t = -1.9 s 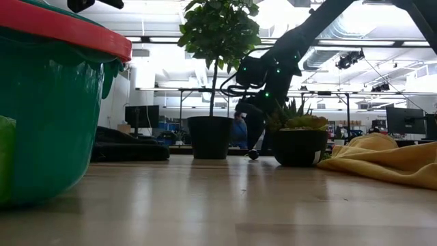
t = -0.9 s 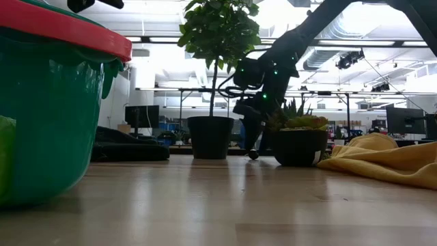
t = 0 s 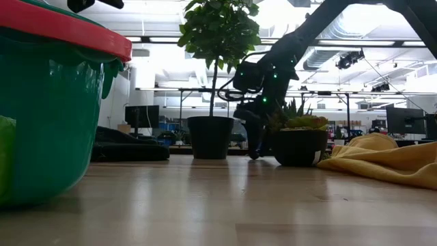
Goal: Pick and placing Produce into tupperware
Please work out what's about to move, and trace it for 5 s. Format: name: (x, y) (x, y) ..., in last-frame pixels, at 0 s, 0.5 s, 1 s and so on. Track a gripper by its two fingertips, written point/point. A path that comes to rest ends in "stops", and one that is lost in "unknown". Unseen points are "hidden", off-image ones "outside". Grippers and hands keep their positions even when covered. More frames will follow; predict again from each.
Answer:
dark cherry: (254, 154) (260, 154) (262, 154) (264, 154) (265, 154) (268, 154) (277, 148) (284, 119) (286, 79) (287, 44) hidden
robot's left gripper: (124, 0)/outside (124, 0)/outside (124, 0)/outside (124, 0)/outside (123, 1)/(123, 1) (122, 2)/(122, 1) (123, 3)/(123, 2) (123, 3)/(123, 2) (123, 3)/(123, 2) outside outside
robot's right gripper: (252, 155)/(261, 156) (256, 155)/(267, 156) (258, 155)/(268, 156) (260, 156)/(267, 156) (262, 155)/(268, 156) (265, 155)/(271, 156) (271, 139)/(277, 141) (278, 114)/(283, 117) (282, 80)/(287, 84) (281, 45)/(286, 50) (281, 5)/(284, 13)

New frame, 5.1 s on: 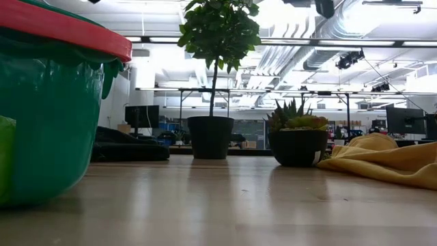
robot's right gripper: outside/(284, 4) outside outside outside outside outside outside outside outside stops

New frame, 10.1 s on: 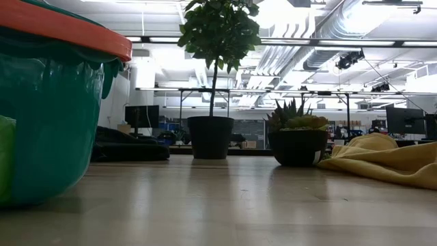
robot's right gripper: outside outside outside outside outside outside outside outside/(285, 3) outside outside outside

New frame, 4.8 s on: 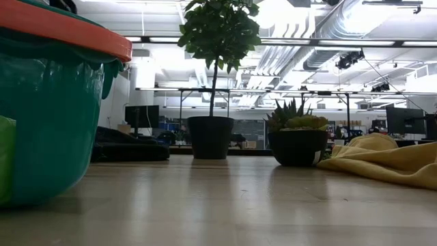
robot's left gripper: outside outside outside (97, 32)/(97, 32) (102, 50)/(102, 50) stops
robot's right gripper: outside outside outside outside outside outside outside outside (350, 4)/(350, 4) (348, 21)/(348, 21) (344, 58)/(344, 58)

